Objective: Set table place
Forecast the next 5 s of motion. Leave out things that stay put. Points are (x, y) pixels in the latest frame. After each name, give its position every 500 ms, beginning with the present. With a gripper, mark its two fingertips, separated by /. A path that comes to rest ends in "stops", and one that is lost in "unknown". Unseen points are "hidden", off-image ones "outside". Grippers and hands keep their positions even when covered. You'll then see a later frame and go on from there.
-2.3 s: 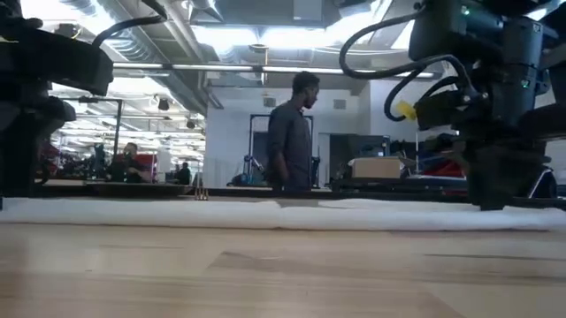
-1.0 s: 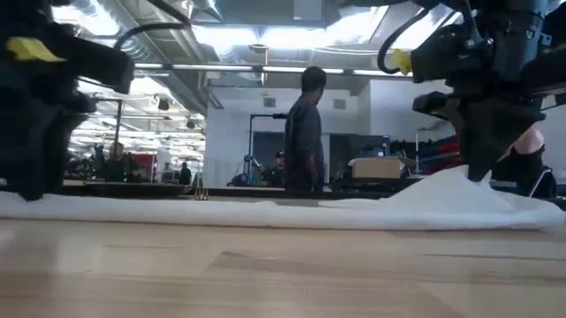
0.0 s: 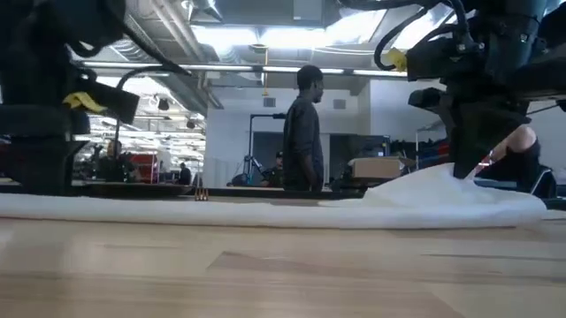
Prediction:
white cloth napkin: (271, 210) (262, 211) (256, 216) (256, 216) (248, 214) (233, 211) (206, 206) (191, 204) stops
left gripper: (42, 201)/(60, 200) (9, 202)/(28, 200) (39, 185)/(63, 182) (42, 205)/(67, 203) (46, 199)/(60, 198) (38, 180)/(45, 179) (13, 150)/(18, 149) (0, 141)/(0, 139) stops
right gripper: (455, 177)/(462, 178) (455, 177)/(462, 178) (436, 172)/(463, 178) (434, 171)/(463, 178) (433, 171)/(463, 178) (432, 170)/(463, 178) (432, 170)/(462, 178) (417, 164)/(449, 172) (420, 186)/(446, 192) (424, 204)/(442, 207) (424, 199)/(432, 201)

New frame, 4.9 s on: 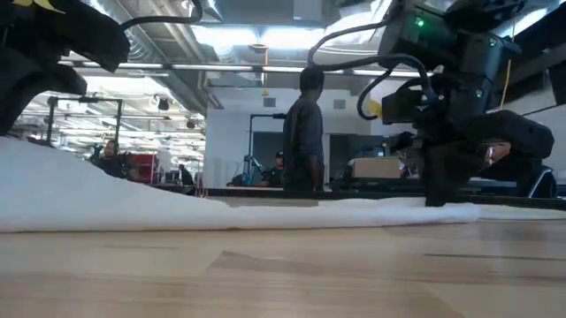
white cloth napkin: (187, 206) (187, 205) (182, 203) (179, 190) (181, 170) (193, 154) (221, 148) (245, 143) (271, 149) (267, 161) (254, 173)
left gripper: (0, 141)/(0, 139) (0, 140)/(0, 137) (0, 125)/(0, 122) (0, 91)/(0, 89) (34, 73)/(38, 70) (82, 68)/(90, 65) (113, 61)/(121, 58) (131, 65)/(138, 63) (128, 84)/(135, 81) (120, 88)/(127, 86) (111, 88)/(119, 86)
right gripper: (428, 205)/(436, 207) (410, 175)/(417, 178) (400, 167)/(406, 169) (382, 140)/(388, 141) (366, 106)/(371, 107) (358, 75)/(363, 77) (367, 55)/(372, 57) (384, 41)/(389, 43) (399, 40)/(404, 43) (404, 46)/(415, 54) (407, 53)/(425, 66)

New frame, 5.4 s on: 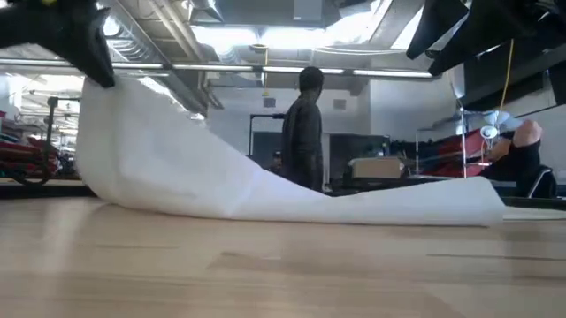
white cloth napkin: (244, 181) (226, 187) (205, 183) (193, 184) (183, 185) (181, 190) stops
left gripper: (105, 87)/(113, 86) (67, 116)/(75, 114) (33, 107)/(42, 104) outside outside outside outside outside outside outside outside
right gripper: (409, 57)/(432, 74) (410, 58)/(432, 75) (410, 60)/(431, 76) (410, 60)/(431, 76) (411, 62)/(433, 77) (413, 63)/(435, 78) (404, 108)/(435, 120) (352, 160)/(378, 165) (330, 190)/(346, 192) (321, 195)/(338, 199) (333, 198)/(345, 202)

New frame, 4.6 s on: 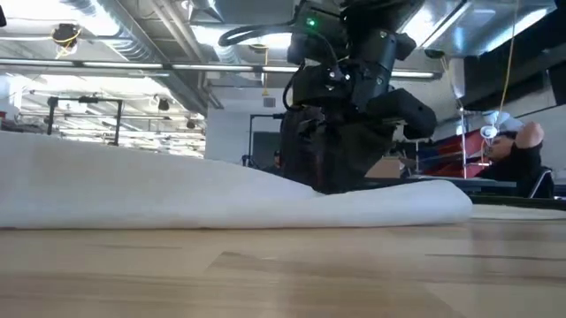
white cloth napkin: (180, 192) (179, 190) (191, 184) (219, 186) (248, 189) (242, 230) (241, 240) (242, 247) (241, 247) (240, 246) (238, 244)
right gripper: (318, 195)/(336, 200) (340, 200)/(348, 202) (356, 161)/(362, 163) (394, 133)/(416, 136) (432, 104)/(471, 109) (432, 111)/(497, 105) (427, 119)/(497, 111) (433, 149)/(500, 148) (471, 175)/(520, 178) (515, 198)/(543, 203) (558, 214)/(564, 221)

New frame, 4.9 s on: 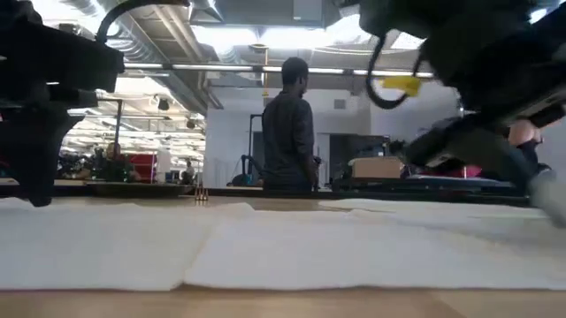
left gripper: (0, 213)/(41, 206) (5, 210)/(48, 200) (4, 178)/(51, 174) (0, 153)/(42, 155) (2, 166)/(40, 165) (9, 172)/(62, 170) (5, 188)/(55, 183) (0, 209)/(42, 201) (0, 216)/(37, 209) stops
right gripper: (550, 216)/(562, 223) (564, 211)/(564, 219) (534, 190)/(564, 194) (472, 169)/(534, 171) (425, 172)/(480, 180) (428, 188)/(481, 197) (440, 204)/(496, 213) (447, 218)/(504, 228) (448, 221)/(504, 230) (448, 215)/(502, 222) (448, 209)/(499, 215)

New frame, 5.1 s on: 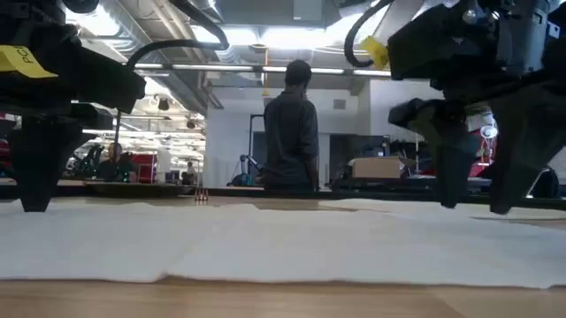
white cloth napkin: (235, 242) (235, 242) (235, 242) (235, 241) (235, 234) (236, 213) (236, 190) (233, 178) (229, 166) (233, 164) (241, 169)
left gripper: (0, 220)/(34, 212) (0, 220)/(34, 212) (0, 220)/(34, 212) (1, 220)/(35, 211) (6, 219)/(31, 208) (16, 197)/(28, 192) (32, 158)/(40, 156) (38, 141)/(46, 139) (44, 124)/(52, 122) (35, 120)/(43, 118) (14, 125)/(23, 124)
right gripper: (448, 208)/(499, 214) (441, 209)/(486, 215) (435, 213)/(476, 219) (440, 223)/(478, 233) (446, 220)/(467, 229) (442, 201)/(450, 205) (420, 161)/(426, 164) (409, 144)/(415, 147) (399, 127)/(405, 130) (406, 117)/(412, 120) (424, 113)/(430, 116)

